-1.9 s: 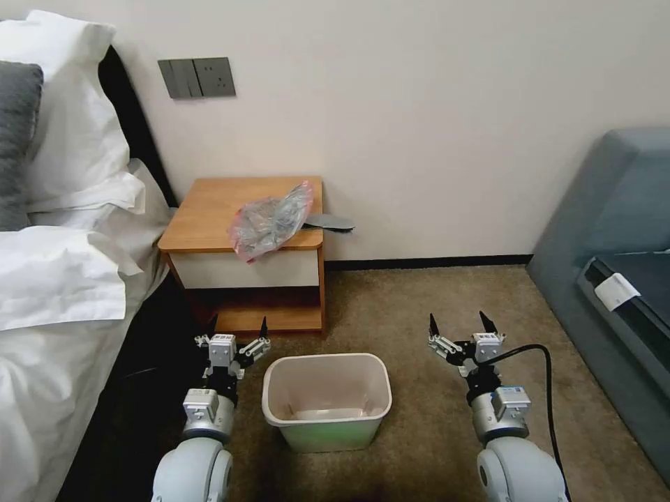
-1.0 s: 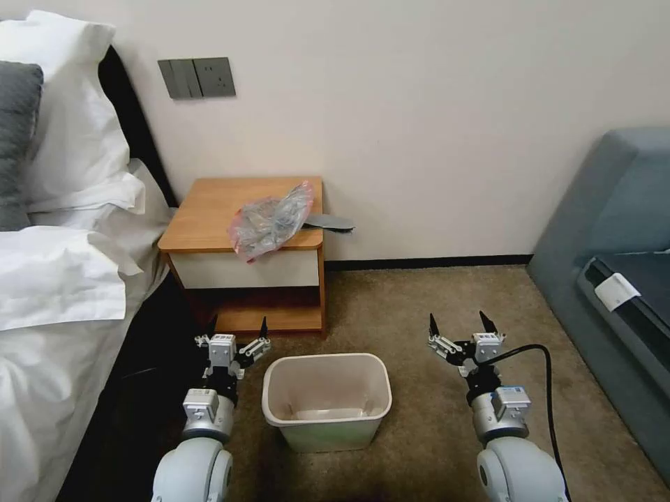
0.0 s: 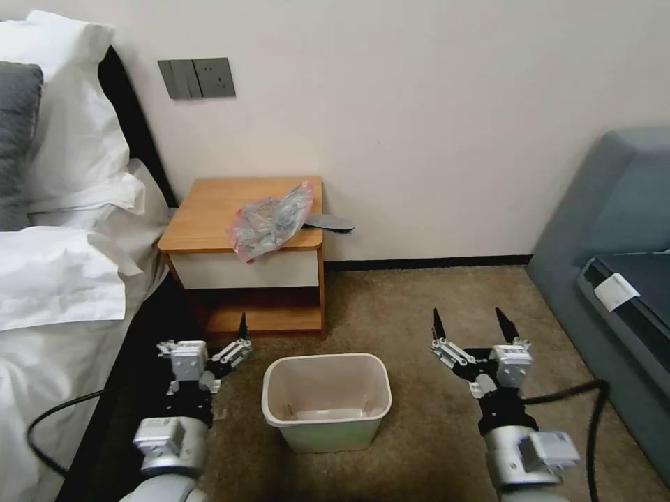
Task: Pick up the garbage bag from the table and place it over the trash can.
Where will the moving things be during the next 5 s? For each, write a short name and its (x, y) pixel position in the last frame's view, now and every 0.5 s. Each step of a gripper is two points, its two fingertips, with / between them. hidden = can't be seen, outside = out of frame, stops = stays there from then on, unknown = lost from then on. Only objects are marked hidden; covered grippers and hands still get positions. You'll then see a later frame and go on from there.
gray garbage bag with pink rim: (280, 222) (280, 222) (280, 222) (280, 222) (280, 222) (280, 222) (280, 222) (281, 221) (279, 226) (275, 256) (282, 320)
robot's left gripper: (179, 314)/(239, 312) (155, 315)/(222, 311) (156, 313)/(223, 309) (151, 314)/(218, 309) (149, 314)/(216, 309) (147, 318)/(214, 312) (147, 328)/(214, 322) (148, 328)/(215, 321) (147, 323)/(215, 316) (147, 313)/(214, 307) (147, 311)/(215, 305)
robot's right gripper: (503, 310)/(440, 309) (519, 307)/(451, 302) (486, 306)/(434, 297) (424, 279)/(400, 258) (373, 252)/(372, 218) (348, 255)/(344, 223) (341, 241)/(337, 214) (339, 226)/(337, 215) (341, 225)/(341, 224) (342, 261)/(342, 261) (336, 302)/(336, 302)

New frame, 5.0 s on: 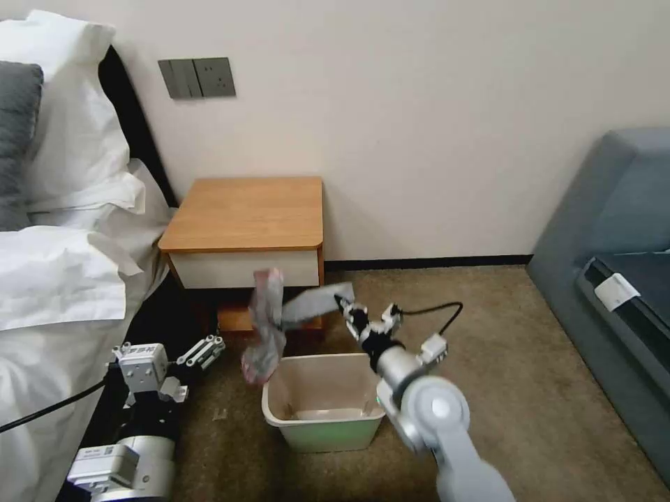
gray garbage bag with pink rim: (282, 320) (277, 369) (273, 383) (269, 396) (271, 398) (279, 392) (282, 390) (282, 390) (283, 389) (287, 389) (292, 389)
robot's left gripper: (147, 311)/(215, 305) (148, 312)/(215, 305) (150, 315)/(216, 308) (149, 315)/(214, 308) (154, 315)/(216, 307) (161, 320)/(222, 312) (188, 338)/(243, 334) (223, 346)/(273, 346) (242, 358)/(278, 359) (241, 369)/(276, 368) (248, 375)/(278, 375)
robot's right gripper: (336, 302)/(336, 302) (345, 337)/(345, 337) (347, 362)/(347, 362) (342, 376)/(338, 372) (369, 382)/(345, 362) (386, 373)/(358, 342) (408, 364)/(381, 332) (416, 364)/(389, 331) (420, 365)/(393, 332) (421, 368)/(394, 334) (424, 370)/(397, 336)

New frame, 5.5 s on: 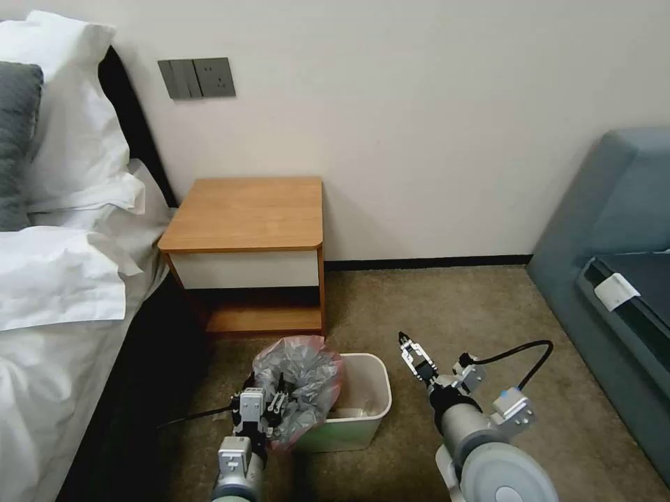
gray garbage bag with pink rim: (296, 389) (298, 386) (296, 384) (292, 379) (281, 361) (277, 357) (274, 356) (272, 355) (274, 355) (274, 355) (269, 349)
pale green trash can: (327, 402) (326, 401) (326, 400) (326, 392) (318, 363) (317, 356) (319, 354) (321, 353) (322, 355) (322, 356) (315, 345)
robot's left gripper: (254, 374)/(283, 374) (259, 375)/(285, 374) (266, 374)/(277, 374) (270, 366)/(275, 365) (253, 340)/(257, 339) (246, 331)/(251, 330) (248, 329)/(253, 329) (245, 325)/(250, 325) (248, 325)/(253, 325) (248, 324)/(253, 324) (238, 321)/(243, 321)
robot's right gripper: (428, 370)/(402, 335) (431, 374)/(405, 339) (433, 377)/(407, 341) (432, 362)/(403, 330) (378, 341)/(339, 334) (344, 348)/(300, 357) (339, 329)/(296, 341) (328, 322)/(289, 336) (321, 320)/(287, 333) (307, 325)/(294, 330) (305, 331)/(305, 331)

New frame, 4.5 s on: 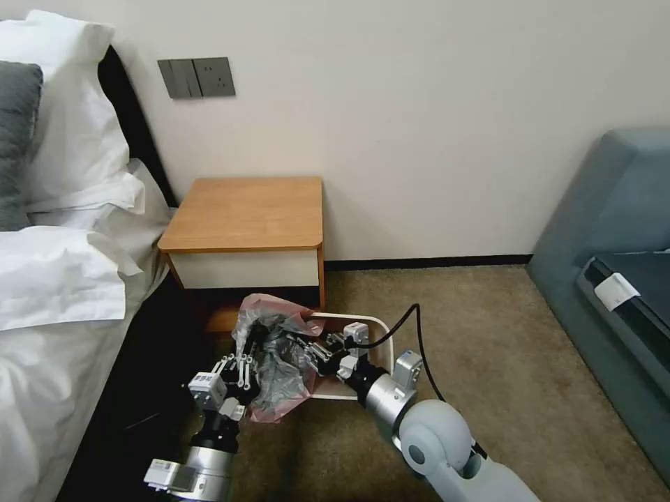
gray garbage bag with pink rim: (274, 355) (269, 349) (265, 346) (275, 337) (280, 332) (284, 335) (289, 340) (293, 340) (297, 340) (303, 338) (310, 336)
pale green trash can: (322, 356) (315, 345) (299, 330) (299, 336) (299, 338) (301, 338) (304, 339) (307, 339) (309, 342) (318, 352) (327, 363)
robot's left gripper: (248, 324)/(253, 324) (238, 321)/(243, 321) (226, 316)/(230, 315) (229, 320)/(234, 319) (229, 321)/(234, 320) (233, 319)/(237, 319) (235, 318)/(240, 318) (238, 317)/(243, 317) (239, 318)/(244, 317) (244, 319)/(249, 319) (263, 324)/(268, 325)
robot's right gripper: (307, 325)/(294, 330) (305, 331)/(305, 331) (314, 321)/(314, 321) (336, 289)/(336, 289) (357, 281)/(354, 282) (378, 274)/(353, 293) (380, 266)/(347, 313) (368, 275)/(351, 307) (352, 293)/(350, 298) (355, 286)/(355, 286) (376, 293)/(376, 294)

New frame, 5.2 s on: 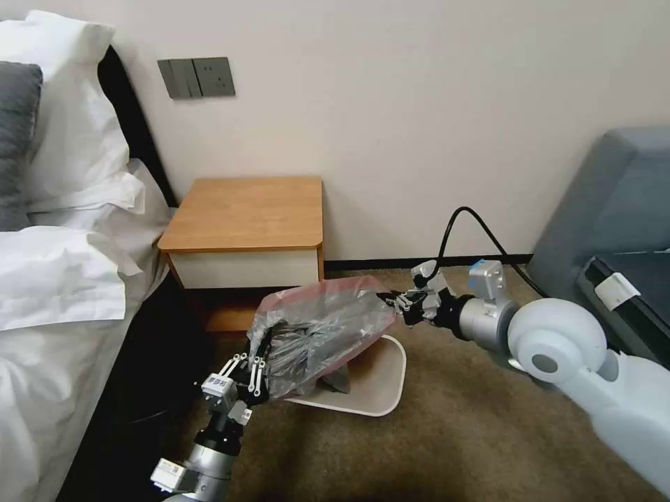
gray garbage bag with pink rim: (313, 335) (316, 338) (317, 335) (313, 330) (311, 327) (309, 324) (304, 315) (303, 311) (304, 307) stops
pale green trash can: (331, 367) (330, 362) (328, 356) (324, 348) (322, 340) (319, 332) (314, 323) (311, 321) (310, 318) stops
robot's left gripper: (264, 324)/(269, 325) (259, 323)/(264, 323) (256, 318)/(260, 318) (251, 310)/(254, 309) (248, 308)/(252, 307) (250, 307)/(254, 306) (242, 307)/(246, 306) (235, 303)/(239, 302) (238, 299)/(243, 298) (238, 296)/(242, 295) (237, 293)/(241, 292)
robot's right gripper: (381, 295)/(381, 295) (391, 313)/(391, 313) (391, 320)/(391, 320) (388, 320)/(388, 320) (388, 322)/(388, 322) (399, 316)/(390, 319) (444, 301)/(408, 301) (403, 327)/(377, 296) (362, 341)/(339, 306) (348, 333)/(328, 309) (343, 322)/(338, 317)

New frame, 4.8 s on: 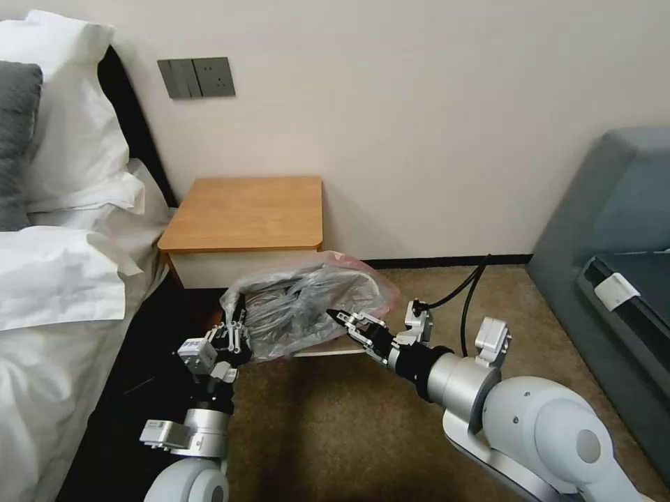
robot's right gripper: (344, 328)/(332, 314) (341, 322)/(341, 322) (337, 332)/(337, 332) (353, 344)/(352, 344) (365, 335)/(358, 329) (369, 330)/(348, 307) (365, 327)/(337, 295) (357, 320)/(330, 289) (345, 311)/(331, 296) (340, 305)/(340, 305) (341, 318)/(341, 318)

